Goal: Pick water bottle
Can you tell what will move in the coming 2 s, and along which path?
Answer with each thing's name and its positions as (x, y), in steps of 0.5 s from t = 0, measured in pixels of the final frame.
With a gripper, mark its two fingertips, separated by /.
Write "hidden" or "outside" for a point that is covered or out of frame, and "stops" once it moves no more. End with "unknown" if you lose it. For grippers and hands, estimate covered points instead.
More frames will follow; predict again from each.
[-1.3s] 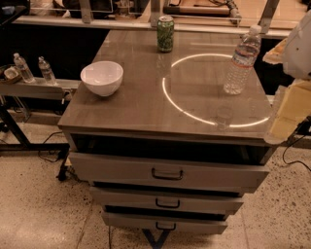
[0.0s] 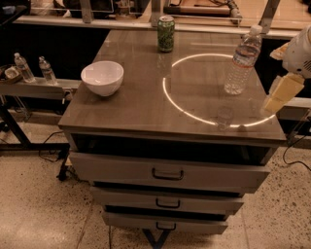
robot gripper: (264, 113)/(271, 54) (250, 104)/(260, 52) (236, 95)/(249, 49) (231, 89)/(241, 55) (229, 80)/(234, 66)

